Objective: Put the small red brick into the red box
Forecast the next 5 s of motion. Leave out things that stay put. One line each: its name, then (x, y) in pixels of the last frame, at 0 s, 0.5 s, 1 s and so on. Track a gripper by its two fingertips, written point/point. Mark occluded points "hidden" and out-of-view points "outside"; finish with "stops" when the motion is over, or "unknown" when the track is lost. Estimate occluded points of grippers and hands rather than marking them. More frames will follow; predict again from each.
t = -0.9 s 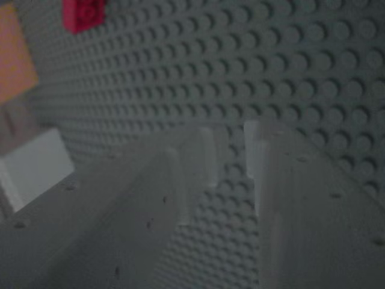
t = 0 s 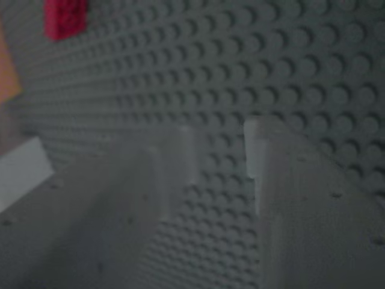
small red brick: (65, 10) (121, 34) (172, 60) (195, 90) (185, 109) (200, 124) (209, 129) (209, 129) hidden hidden hidden
white gripper: (203, 135)/(249, 131) (143, 134)/(249, 131) (94, 132)/(249, 131) (93, 132)/(249, 131) (103, 132)/(249, 131) (155, 133)/(249, 131) (181, 134)/(249, 131) (181, 134)/(249, 131) (190, 134)/(249, 131) (204, 135)/(249, 131) (218, 136)/(249, 131)

